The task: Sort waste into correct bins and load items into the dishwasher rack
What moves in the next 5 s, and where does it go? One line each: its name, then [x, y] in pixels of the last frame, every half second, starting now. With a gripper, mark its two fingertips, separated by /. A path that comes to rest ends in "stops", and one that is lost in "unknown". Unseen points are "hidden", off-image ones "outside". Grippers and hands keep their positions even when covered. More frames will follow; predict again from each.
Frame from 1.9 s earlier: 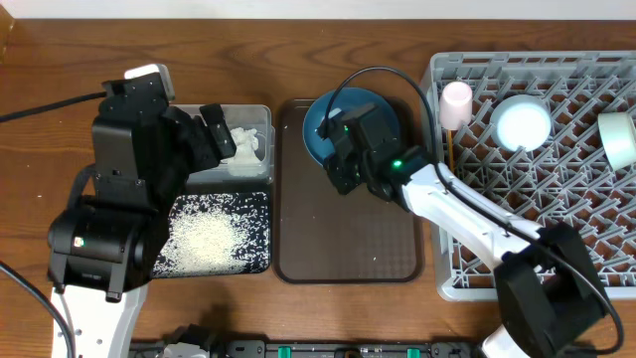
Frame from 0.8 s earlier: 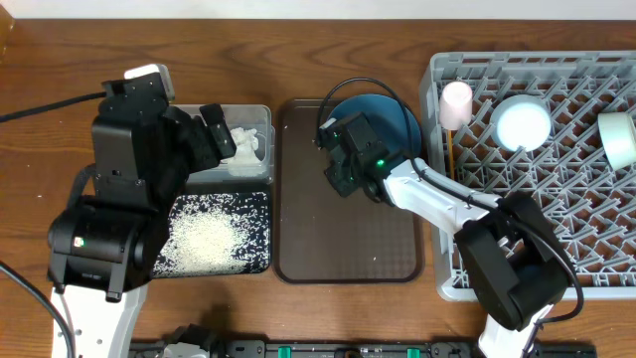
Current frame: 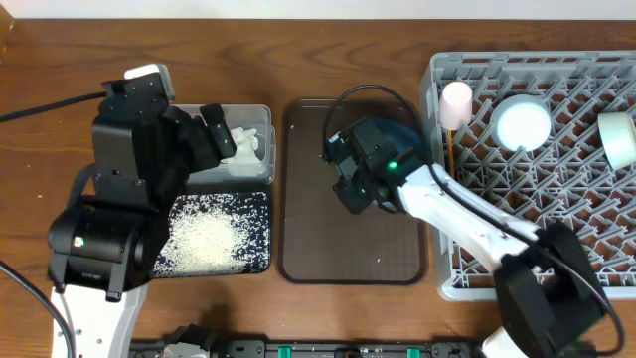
blue plate: [383, 156] [412, 160] [442, 164] [470, 172] [498, 182] [524, 188] [550, 187] [556, 172] [562, 156] [555, 164] [560, 165]
right gripper: [350, 171]/[357, 163] [388, 168]/[393, 161] [426, 165]/[430, 158] [463, 169]/[467, 162] [500, 177]/[506, 171] [524, 182]/[531, 176] [528, 183]/[534, 176] [535, 174]/[541, 167] [542, 165]/[548, 158] [537, 171]/[543, 164] [541, 172]/[547, 165]

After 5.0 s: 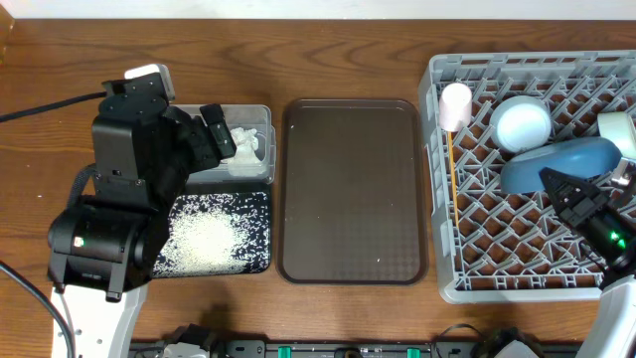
blue plate: [560, 165] [563, 172] [565, 171] [563, 170] [566, 171] [568, 171] [568, 171] [568, 171] [568, 171] [568, 171] [562, 191]
right gripper: [541, 172]/[547, 165] [541, 180]/[547, 172] [540, 180]/[547, 173] [531, 197]/[537, 174] [521, 197]/[535, 173] [534, 180]/[546, 165] [562, 164]/[567, 149] [601, 144]/[601, 121] [610, 123]/[613, 95] [576, 132]/[588, 103] [562, 163]/[576, 133]

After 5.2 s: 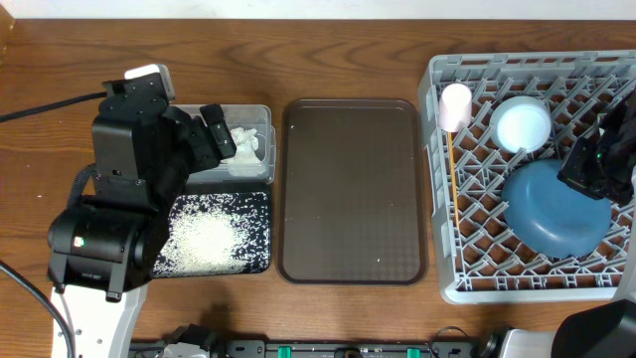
right gripper: [560, 176]/[576, 143] [567, 184]/[534, 153] [566, 185]/[521, 155] [566, 185]/[521, 155] [551, 189]/[525, 162] [511, 198]/[536, 179] [475, 207]/[543, 194] [463, 208]/[527, 193] [450, 208]/[510, 192] [441, 210]/[496, 192] [437, 212]/[490, 194]

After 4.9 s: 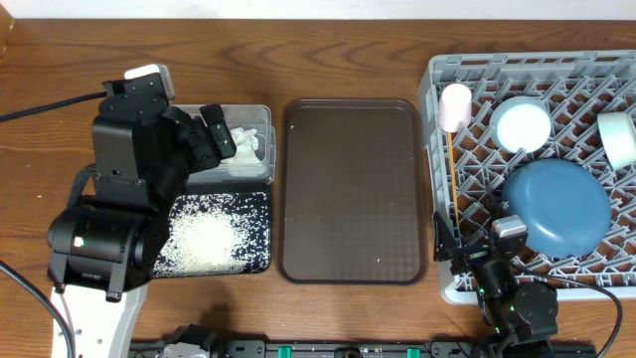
left gripper: [139, 123]/[210, 107] [139, 123]/[210, 107] [139, 123]/[210, 107] [139, 126]/[209, 111] [142, 153]/[210, 138] [151, 207]/[215, 194] [165, 230]/[223, 217] [177, 209]/[230, 198] [180, 204]/[231, 194] [182, 202]/[232, 194] [177, 204]/[226, 196]

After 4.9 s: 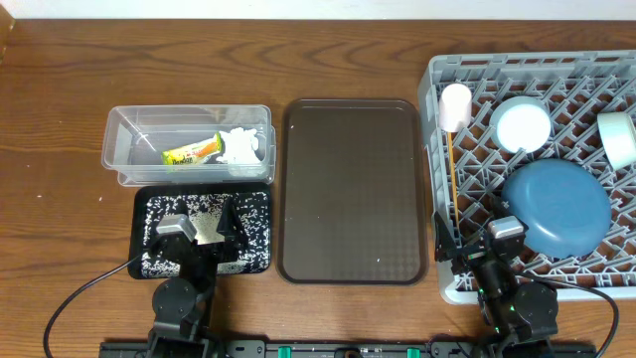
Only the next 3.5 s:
left gripper: [181, 204]/[230, 197] [164, 206]/[213, 195] stops

